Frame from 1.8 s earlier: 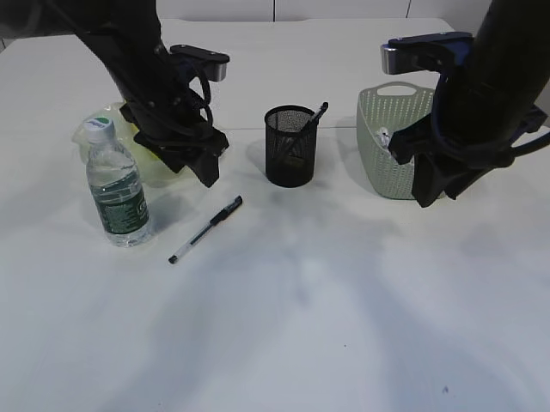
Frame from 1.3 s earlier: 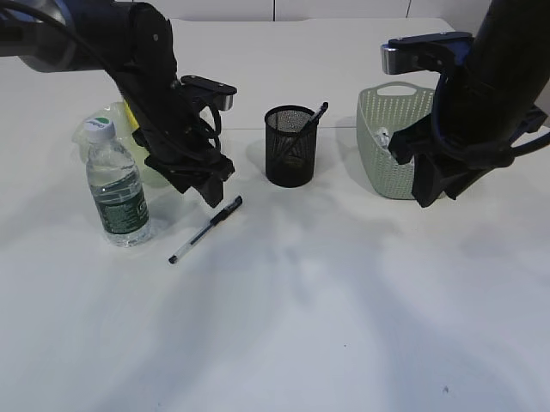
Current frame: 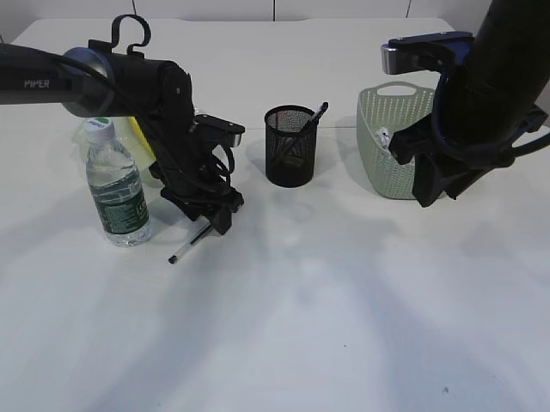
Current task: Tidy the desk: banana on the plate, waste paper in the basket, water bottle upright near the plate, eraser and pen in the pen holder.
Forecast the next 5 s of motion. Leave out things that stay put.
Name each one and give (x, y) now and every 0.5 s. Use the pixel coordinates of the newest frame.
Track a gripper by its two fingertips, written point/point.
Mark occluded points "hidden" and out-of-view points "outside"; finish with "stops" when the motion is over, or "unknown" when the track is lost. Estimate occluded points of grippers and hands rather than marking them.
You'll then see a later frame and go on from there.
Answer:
black and clear pen: (206, 229) (206, 229) (206, 228) (206, 227) (208, 222) (214, 201) (225, 165) (241, 134) (255, 112) (269, 85) (274, 71)
robot's left gripper: (202, 216)/(226, 225) (203, 216)/(225, 226) (202, 225)/(213, 230) (204, 228)/(209, 230) (207, 226)/(209, 227) (211, 210)/(213, 211) (222, 162)/(225, 163) (239, 134)/(242, 134) (256, 118)/(258, 118) (272, 85)/(274, 85) (272, 73)/(275, 73)

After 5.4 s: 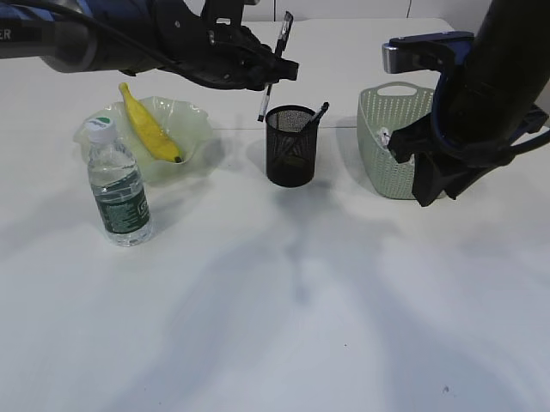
black and clear pen: (274, 67) (275, 42) (254, 51) (249, 36) (252, 41) (261, 44) (272, 43) (283, 57) (283, 64) (283, 72) (283, 77)
robot's left gripper: (273, 70)/(276, 70) (274, 42)/(277, 42) (253, 50)/(256, 50) (236, 19)/(239, 20) (255, 44)/(258, 44) (261, 40)/(263, 40) (276, 51)/(279, 51) (284, 64)/(287, 64) (283, 73)/(285, 74) (283, 78)/(285, 78) (283, 82)/(286, 83)

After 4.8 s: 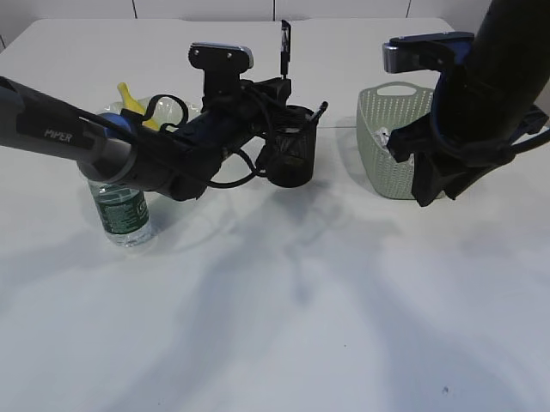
black and clear pen: (284, 77) (281, 76) (278, 76) (280, 90) (288, 134) stops
robot's left gripper: (283, 83)/(286, 83) (284, 87)/(286, 88) (275, 80)/(278, 80) (276, 85)/(280, 86) (273, 85)/(283, 86) (272, 77)/(283, 78) (261, 30)/(273, 30) (180, 8)/(193, 7) (62, 63)/(77, 62) outside outside
robot's right gripper: (419, 199)/(442, 193) (419, 199)/(442, 193) (419, 199)/(442, 193) (419, 199)/(442, 193) (419, 199)/(442, 193) (419, 199)/(442, 193) (418, 199)/(442, 193) (417, 198)/(440, 192) (412, 186)/(435, 180) (447, 166)/(471, 159) (520, 149)/(545, 142)

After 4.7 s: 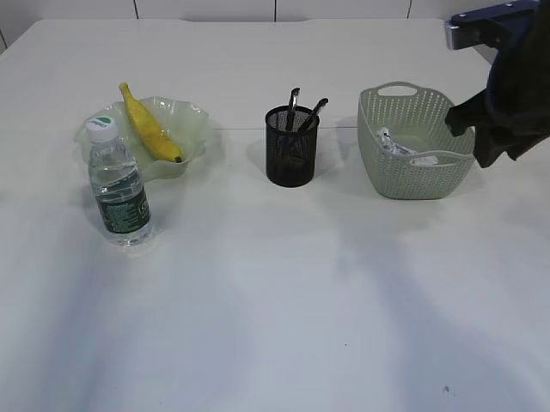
robot's right gripper: (481, 159)/(506, 152) (540, 140)/outside outside outside stops

